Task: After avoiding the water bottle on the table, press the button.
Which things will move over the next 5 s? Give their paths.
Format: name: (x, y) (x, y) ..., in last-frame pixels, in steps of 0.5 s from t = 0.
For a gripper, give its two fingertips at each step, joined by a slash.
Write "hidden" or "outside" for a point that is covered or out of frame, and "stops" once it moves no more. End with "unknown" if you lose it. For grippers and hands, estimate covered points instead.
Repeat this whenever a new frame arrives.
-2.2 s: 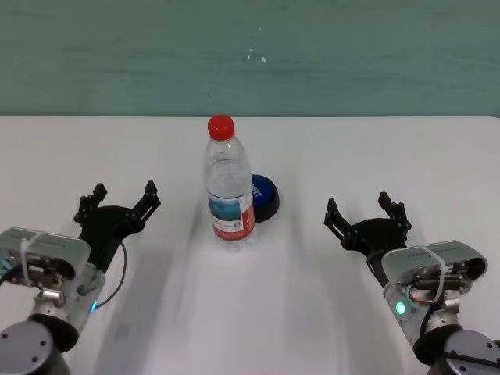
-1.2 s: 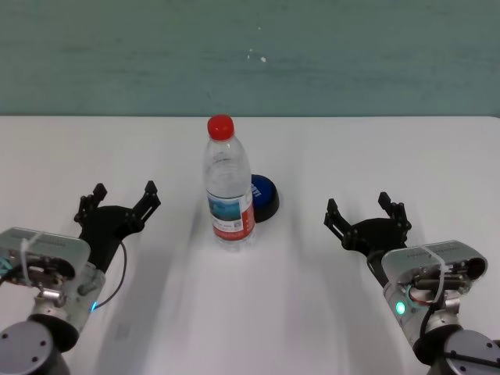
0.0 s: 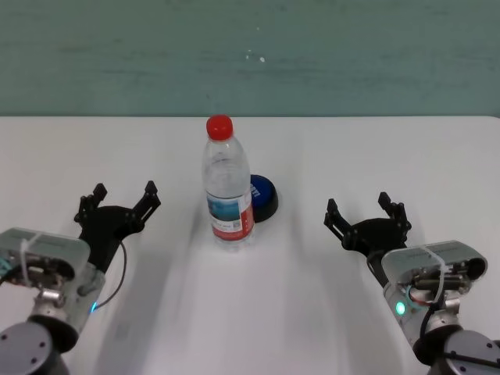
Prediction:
robot's left gripper: (88, 178)/(139, 185) (85, 181)/(136, 189) (80, 186)/(132, 194) (76, 190)/(129, 200) (78, 195)/(131, 207) (85, 201)/(138, 215) (91, 204)/(144, 219) (96, 204)/(148, 220) (101, 203)/(154, 219) (110, 202)/(163, 219) (120, 201)/(173, 219)

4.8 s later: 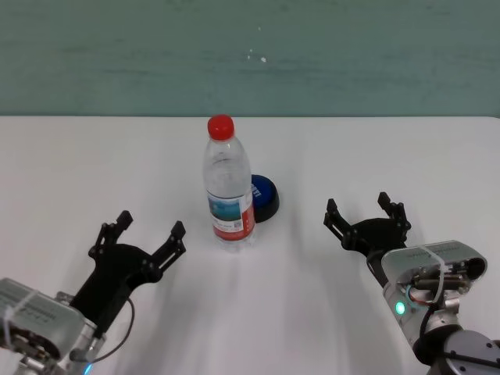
robot's left gripper: (117, 201)/(169, 219) (126, 200)/(178, 219) (132, 201)/(185, 220) (137, 204)/(189, 222) (138, 204)/(190, 222) (133, 202)/(185, 219) (124, 199)/(177, 216) (114, 194)/(167, 210) (102, 183)/(155, 197) (100, 172)/(152, 186) (106, 163)/(157, 178)

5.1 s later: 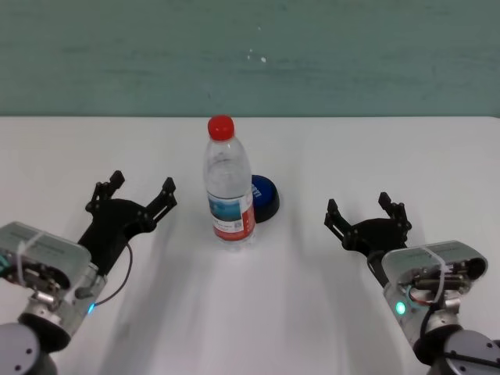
robot's left gripper: (108, 161)/(159, 176) (115, 151)/(165, 166) (117, 142)/(166, 157) (119, 136)/(168, 150) (122, 132)/(170, 147) (125, 133)/(173, 149) (128, 134)/(176, 151) (130, 135)/(177, 152) (132, 136)/(179, 154) (133, 136)/(180, 154) (127, 135)/(174, 152)

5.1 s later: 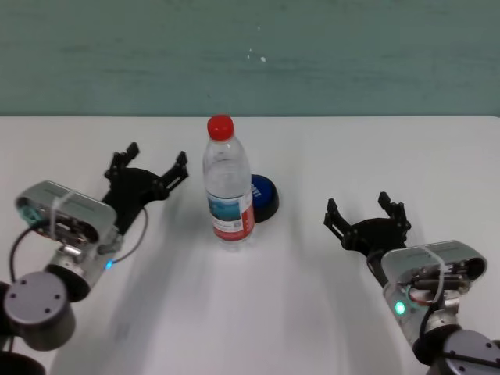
robot's left gripper: (124, 135)/(171, 152) (105, 137)/(153, 154) (89, 142)/(138, 158) (77, 147)/(127, 164) (70, 160)/(122, 177) (75, 175)/(126, 193) (84, 190)/(135, 208) (90, 200)/(141, 219) stops

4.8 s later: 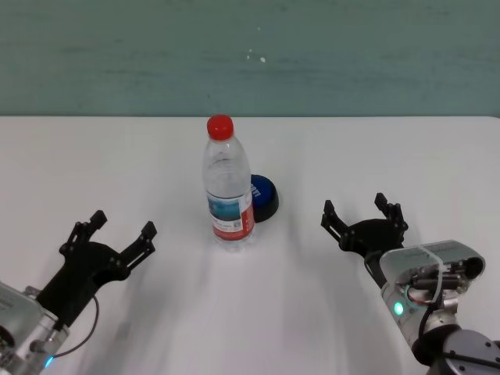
robot's right gripper: (323, 197)/(372, 191) (318, 197)/(366, 189) (319, 190)/(367, 182) (324, 182)/(371, 173) (326, 172)/(372, 162) (326, 163)/(371, 152) (320, 155)/(364, 143) (305, 146)/(348, 132) (287, 142)/(328, 127) (274, 142)/(315, 126) (266, 145)/(305, 129)

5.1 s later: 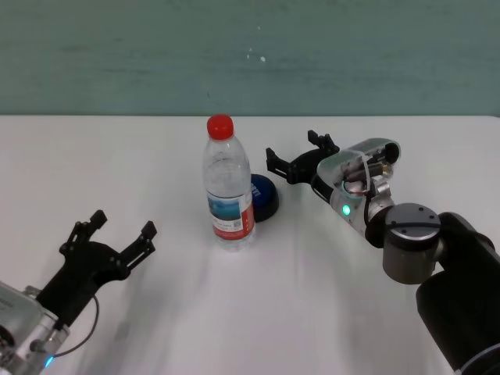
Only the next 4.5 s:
robot's right gripper: (264, 146)/(304, 130) (259, 151)/(298, 135) (256, 154)/(295, 137) (253, 155)/(291, 138) (250, 160)/(287, 142) (249, 165)/(286, 146) (249, 166)/(286, 147) (253, 158)/(291, 139) (260, 154)/(300, 134) (271, 159)/(313, 140)

